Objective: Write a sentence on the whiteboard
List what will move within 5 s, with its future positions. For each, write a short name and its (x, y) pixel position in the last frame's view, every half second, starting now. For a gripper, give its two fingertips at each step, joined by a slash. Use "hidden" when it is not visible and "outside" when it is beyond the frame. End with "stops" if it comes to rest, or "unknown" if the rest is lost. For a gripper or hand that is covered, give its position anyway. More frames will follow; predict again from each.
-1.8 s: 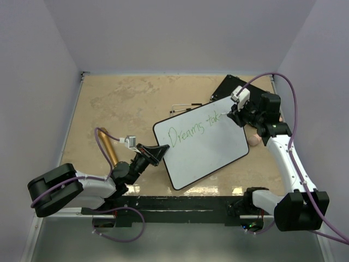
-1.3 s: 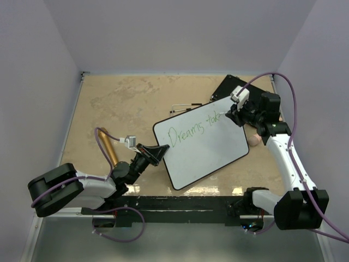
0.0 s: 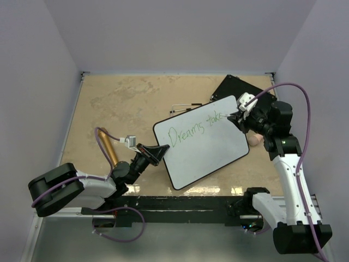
white marker with green ink: (230, 116) (230, 119) (231, 121) (232, 122) (234, 122) (234, 122) (235, 122) (234, 123) (233, 126) (233, 128) (234, 130)
robot's right gripper: (229, 116)/(230, 115) (230, 119)/(231, 118) (230, 120)/(231, 119) (232, 123)/(233, 121) (234, 123)/(235, 121) (236, 122)/(237, 120) (235, 122)/(237, 121) (234, 123)/(235, 122) (233, 126)/(234, 125) (232, 128)/(233, 127) (233, 131)/(234, 129)

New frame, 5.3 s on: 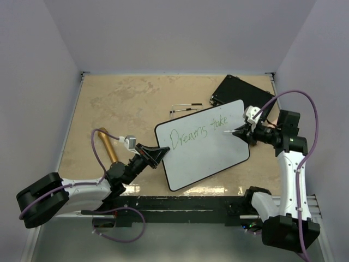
white marker with green ink: (234, 132) (225, 134) (212, 143) (209, 146) (206, 152) (201, 151) (199, 150) (198, 149) (196, 150) (196, 156) (197, 159)
robot's right gripper: (234, 132)/(235, 130) (220, 136)/(221, 135) (210, 142)/(211, 140) (208, 146)/(208, 144) (204, 152)/(204, 150) (199, 152)/(199, 150) (197, 151)/(196, 149) (196, 148)/(196, 146) (193, 150)/(193, 148) (194, 155)/(194, 153) (194, 166)/(193, 164)

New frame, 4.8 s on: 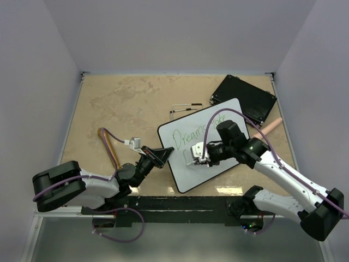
white marker with green ink: (197, 162) (197, 157) (196, 155) (194, 153) (195, 152) (197, 151) (201, 150) stops
robot's right gripper: (195, 162)/(194, 160) (196, 157)/(196, 155) (194, 156)/(193, 154) (192, 155)/(191, 153) (193, 154)/(192, 152) (196, 150)/(196, 148) (202, 147)/(202, 145) stops

